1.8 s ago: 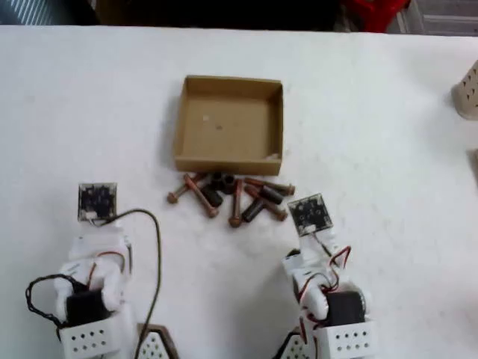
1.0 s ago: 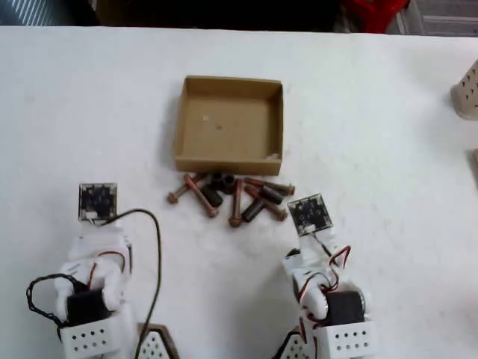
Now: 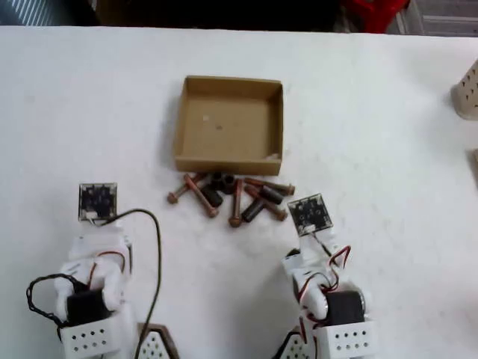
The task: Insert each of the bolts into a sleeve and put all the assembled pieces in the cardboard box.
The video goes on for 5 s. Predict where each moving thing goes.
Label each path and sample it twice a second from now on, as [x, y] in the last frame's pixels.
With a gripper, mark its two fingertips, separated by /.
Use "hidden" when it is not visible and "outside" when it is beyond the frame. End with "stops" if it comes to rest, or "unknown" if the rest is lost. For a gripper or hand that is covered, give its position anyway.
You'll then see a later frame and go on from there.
left gripper: [109, 241]/[116, 241] [103, 206]/[111, 205] [113, 194]/[121, 194] [123, 183]/[131, 184] [127, 186]/[136, 187] [129, 192]/[141, 193] [131, 196]/[143, 197] stops
right gripper: [297, 251]/[305, 248] [318, 237]/[326, 236] [324, 237]/[331, 236] [329, 236]/[337, 236] [316, 231]/[324, 229] [299, 223]/[307, 220] [282, 210]/[292, 203] [267, 199]/[283, 188] [262, 204]/[279, 189] stops

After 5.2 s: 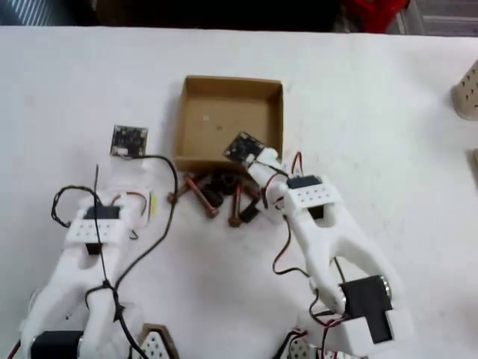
rusty bolt: [266, 203] [264, 205] [262, 206] [262, 206] [262, 206] [262, 206] [267, 205] [268, 206] [269, 198] [271, 188] [273, 177]
left gripper: [131, 196]/[143, 197] [131, 196]/[143, 197] [131, 196]/[143, 197] [160, 184]/[174, 189] [222, 194]/[231, 209] [247, 202]/[248, 222] [258, 198]/[258, 215] [265, 200]/[264, 211] [269, 192]/[268, 202] [273, 181]/[271, 190] [276, 171]/[275, 179]
right gripper: [265, 203]/[279, 188] [267, 199]/[278, 188] [294, 188]/[306, 181] [326, 198]/[339, 195] [332, 200]/[346, 198] [334, 201]/[348, 199] [360, 201]/[374, 201] [373, 202]/[387, 204] stops

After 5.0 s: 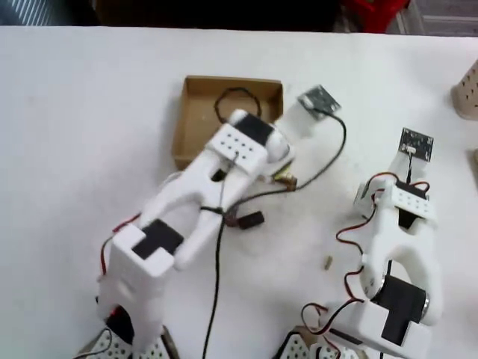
black sleeve: hidden hidden hidden hidden hidden [286, 62] [284, 97] [252, 139] [235, 167] [219, 176] [202, 186]
rusty bolt: [273, 177] hidden [112, 148] hidden hidden hidden hidden hidden hidden hidden hidden
left gripper: [276, 171]/[275, 179] [213, 137]/[219, 143] [125, 136]/[134, 137] [111, 155]/[120, 155] [117, 178]/[126, 178] [124, 174]/[133, 174] [124, 174]/[133, 174] [124, 174]/[133, 174] [124, 174]/[133, 174] [135, 152]/[144, 153] [146, 130]/[156, 131]
right gripper: [371, 201]/[385, 203] [367, 199]/[381, 202] [361, 197]/[374, 198] [343, 169]/[356, 170] [323, 135]/[336, 136] [279, 64]/[294, 64] [276, 99]/[291, 97] [245, 141]/[259, 138] [229, 170]/[242, 165] [212, 180]/[225, 173] [195, 189]/[209, 182]

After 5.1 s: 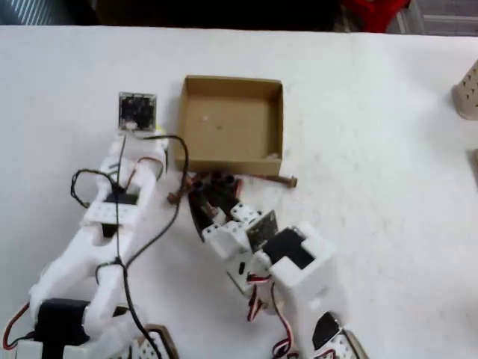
rusty bolt: hidden hidden hidden [181, 145] [182, 147] [183, 146] [196, 148] [196, 148] [198, 153] [202, 159] [205, 165]
left gripper: [149, 126]/[158, 126] [160, 130]/[171, 130] [170, 134]/[184, 134] [177, 140]/[191, 141] [177, 144]/[190, 145] [178, 144]/[190, 145] [191, 145]/[204, 147] [191, 145]/[203, 146] [192, 149]/[205, 151] [195, 155]/[209, 158] [199, 161]/[213, 165]
right gripper: [192, 191]/[205, 184] [192, 191]/[206, 183] [193, 190]/[206, 182] [193, 189]/[206, 182] [193, 189]/[206, 182] [193, 189]/[206, 182] [193, 189]/[206, 182] [193, 189]/[206, 182] [196, 188]/[210, 180] [201, 186]/[214, 179] [205, 184]/[218, 177]

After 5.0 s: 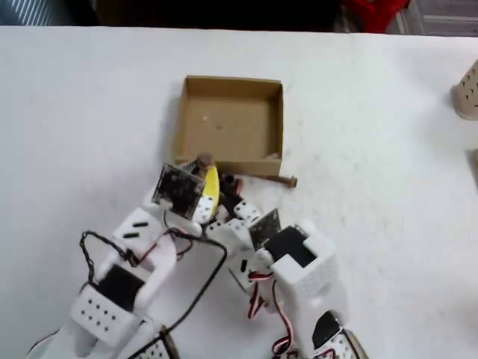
rusty bolt: [205, 165] [202, 159] [199, 156] [196, 158] [196, 157] [196, 160] [197, 161] [199, 158] [201, 156] [201, 155] [204, 157]
left gripper: [199, 161]/[213, 165] [195, 156]/[210, 159] [191, 153]/[207, 155] [188, 155]/[204, 157] [189, 153]/[205, 155] [188, 157]/[205, 158] [189, 158]/[205, 159] [191, 155]/[207, 157] [193, 152]/[210, 154] [193, 152]/[209, 153] [197, 155]/[212, 157]

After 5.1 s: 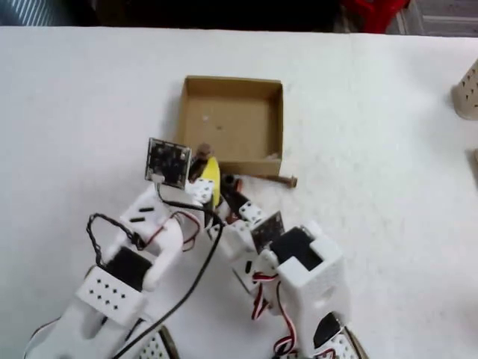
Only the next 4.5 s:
black sleeve: hidden hidden hidden hidden hidden [215, 186] hidden hidden hidden [248, 163]
rusty bolt: [205, 158] [200, 162] [206, 171] [211, 178] [213, 178] [215, 182] hidden hidden hidden [248, 159]
left gripper: [198, 156]/[213, 158] [193, 160]/[208, 160] [200, 167]/[214, 169] [205, 175]/[218, 177] [205, 174]/[220, 177] [190, 171]/[239, 186] [188, 152]/[241, 167] [170, 174]/[207, 184] [151, 196]/[173, 202] [138, 212]/[147, 215]
right gripper: [205, 187]/[217, 179] [205, 187]/[217, 179] [208, 188]/[220, 179] [208, 188]/[220, 181] [209, 188]/[222, 181] [209, 188]/[222, 181] [209, 188]/[222, 181] [219, 183]/[233, 175] [229, 177]/[244, 169] [241, 164]/[257, 155]

